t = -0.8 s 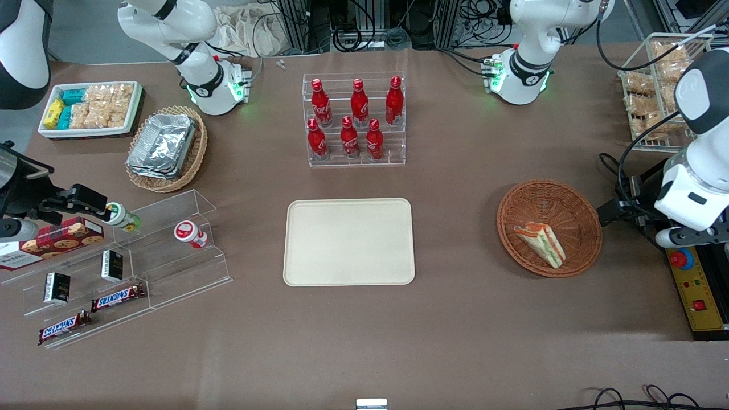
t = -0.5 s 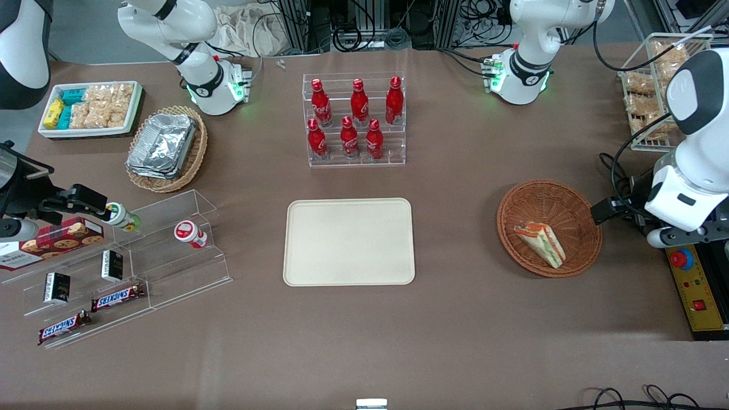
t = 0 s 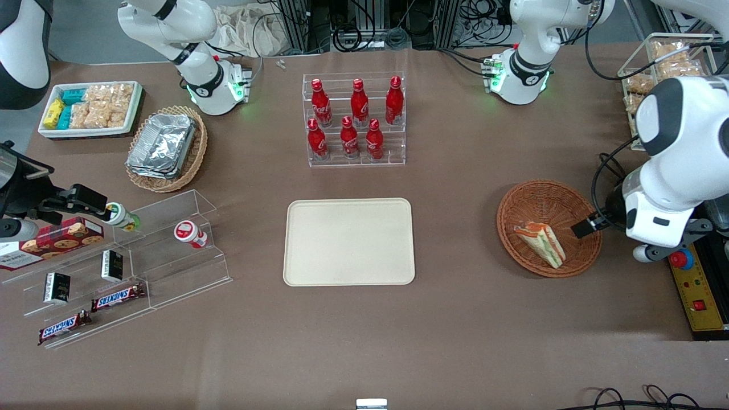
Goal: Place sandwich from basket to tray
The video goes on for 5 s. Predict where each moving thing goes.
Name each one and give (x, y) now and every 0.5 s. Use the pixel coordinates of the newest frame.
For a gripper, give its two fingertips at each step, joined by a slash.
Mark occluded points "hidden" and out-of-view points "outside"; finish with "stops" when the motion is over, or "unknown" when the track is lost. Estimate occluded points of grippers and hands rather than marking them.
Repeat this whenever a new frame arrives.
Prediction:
triangular sandwich: (543, 244) (543, 244) (543, 244) (543, 244) (543, 244) (545, 245) (559, 242) (582, 228) (560, 220) (488, 225) (429, 238)
gripper: (578, 233)/(613, 215) (559, 247)/(578, 219) (543, 248)/(560, 220) (540, 245)/(556, 219) (535, 246)/(552, 221) (538, 242)/(547, 228) (549, 240)/(554, 233) (590, 217)/(596, 211) (546, 201)/(555, 198) (475, 200)/(484, 199) (429, 218)/(436, 217)

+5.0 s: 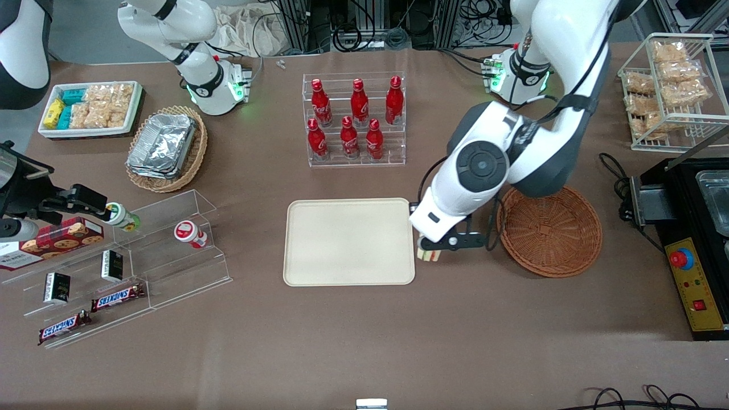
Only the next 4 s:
triangular sandwich: (429, 238) (403, 249) (396, 254) stops
gripper: (429, 218)/(436, 217) (396, 228)/(403, 228) (390, 242)/(397, 241) (394, 241)/(401, 239) (377, 240)/(402, 236) (399, 240)/(434, 233) (457, 216)/(499, 215) (539, 209)/(584, 215) (604, 204)/(650, 216)

